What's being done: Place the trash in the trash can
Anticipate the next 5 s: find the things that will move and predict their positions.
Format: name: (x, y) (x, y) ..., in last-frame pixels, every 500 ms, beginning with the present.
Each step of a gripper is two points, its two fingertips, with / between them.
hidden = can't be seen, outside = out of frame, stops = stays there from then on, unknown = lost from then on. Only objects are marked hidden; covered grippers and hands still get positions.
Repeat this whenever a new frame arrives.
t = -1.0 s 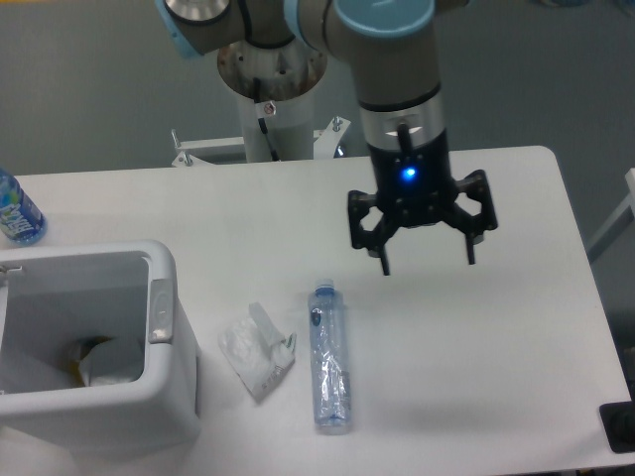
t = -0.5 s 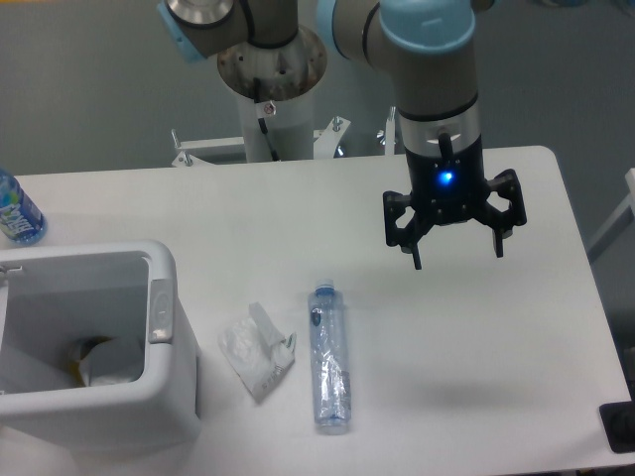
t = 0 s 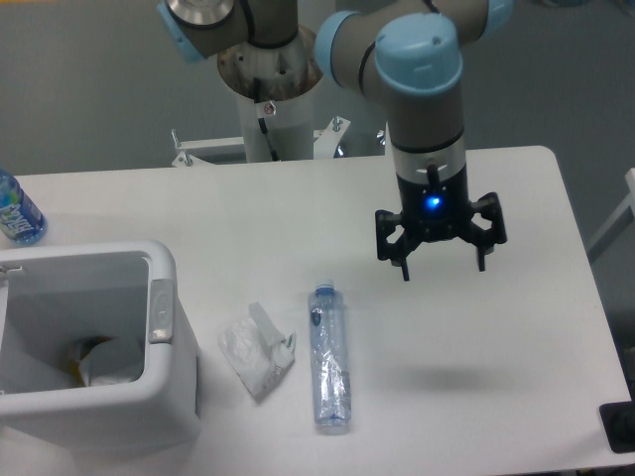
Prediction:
crumpled white plastic wrapper: (257, 352) (257, 352) (257, 352) (257, 352) (257, 352) (255, 354) (273, 335) (282, 306) (146, 278) (109, 296) (112, 328)
gripper: (479, 267)/(410, 276) (401, 285)/(341, 283) (338, 314)/(284, 303) (295, 317)/(244, 302) (288, 321)/(240, 307) (267, 319)/(267, 319) (282, 306)/(282, 306) (330, 256)/(330, 256) (197, 234)/(197, 234) (102, 239)/(79, 232) (154, 240)/(66, 214)

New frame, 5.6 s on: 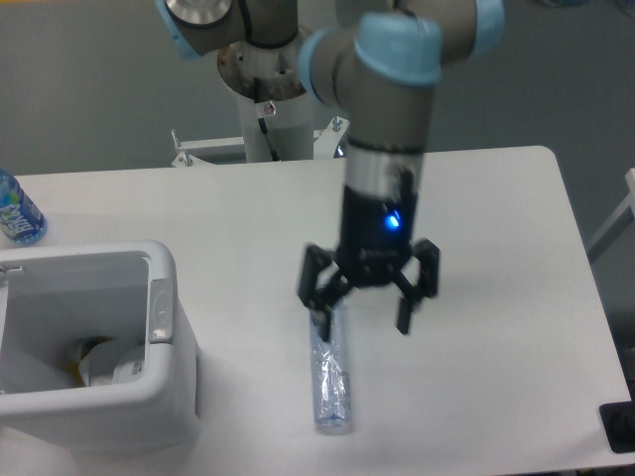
clear empty plastic bottle: (329, 358) (329, 358) (329, 358) (329, 358) (329, 358) (333, 359) (337, 359) (340, 360) (344, 374) (328, 351) (84, 330)
gripper: (405, 330)/(334, 338) (418, 375)/(356, 380) (378, 399)/(321, 400) (365, 402)/(310, 402) (360, 399)/(306, 399) (356, 398)/(317, 399) (359, 400)/(319, 400) (367, 397)/(333, 398) (365, 404)/(328, 404) (365, 370)/(310, 370) (99, 348)/(38, 335)

